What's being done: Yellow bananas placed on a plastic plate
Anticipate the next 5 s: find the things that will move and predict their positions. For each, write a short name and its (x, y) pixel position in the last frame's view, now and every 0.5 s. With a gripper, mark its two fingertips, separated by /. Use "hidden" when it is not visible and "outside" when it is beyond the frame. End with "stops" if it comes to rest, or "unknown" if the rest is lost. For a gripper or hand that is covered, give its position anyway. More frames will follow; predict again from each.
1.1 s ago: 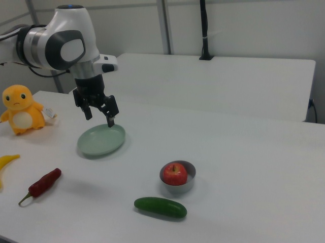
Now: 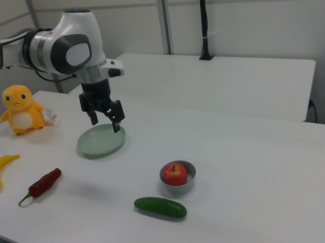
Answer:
yellow banana: (2, 165) (2, 165) (2, 165) (2, 165) (2, 165) (3, 165) (5, 165) (7, 165) (14, 160) (39, 143) (64, 126)
gripper: (117, 131)/(97, 125) (115, 144)/(95, 137) (81, 139)/(61, 135) (28, 143)/(4, 143) (6, 148)/outside (5, 160)/outside (2, 168)/outside (2, 177)/outside outside (24, 150)/(18, 150) (57, 135)/(51, 134)

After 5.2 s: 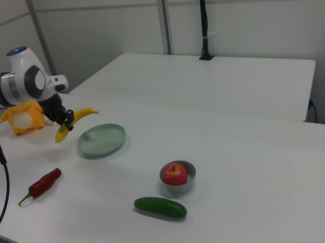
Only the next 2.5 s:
yellow banana: (73, 120) (85, 127) (97, 133) (102, 136) stops
gripper: (69, 130)/(64, 129) (89, 128)/(83, 127) (94, 127)/(78, 123) (92, 124)/(76, 121) (77, 113)/(60, 110) (77, 117)/(61, 115)

